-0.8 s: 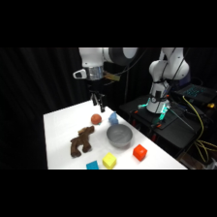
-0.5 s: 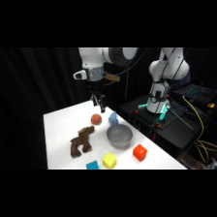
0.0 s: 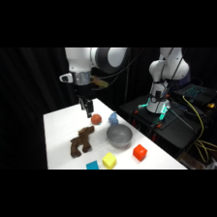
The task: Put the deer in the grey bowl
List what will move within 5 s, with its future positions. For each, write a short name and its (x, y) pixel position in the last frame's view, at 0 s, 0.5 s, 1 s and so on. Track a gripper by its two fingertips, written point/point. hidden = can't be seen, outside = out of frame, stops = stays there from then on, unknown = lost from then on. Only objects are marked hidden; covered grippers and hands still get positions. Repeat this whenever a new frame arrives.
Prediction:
brown plush deer: (82, 141) (82, 141) (82, 141) (82, 141) (82, 142) (81, 141) (79, 132) (81, 120) (93, 112) (110, 112) (118, 120)
gripper: (83, 109)/(89, 117) (74, 122)/(78, 131) (77, 135)/(80, 145) (80, 139)/(82, 149) (82, 144)/(82, 145) (80, 143)/(81, 144) (76, 132)/(76, 133) (76, 118)/(76, 119) (91, 109)/(91, 109) (109, 111)/(109, 111) (117, 119)/(118, 119)

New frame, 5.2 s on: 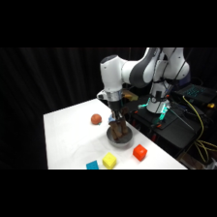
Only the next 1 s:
brown plush deer: (119, 124) (119, 129) (118, 131)
gripper: (117, 123)/(118, 124) (117, 129)/(118, 130) (113, 121)/(118, 129)

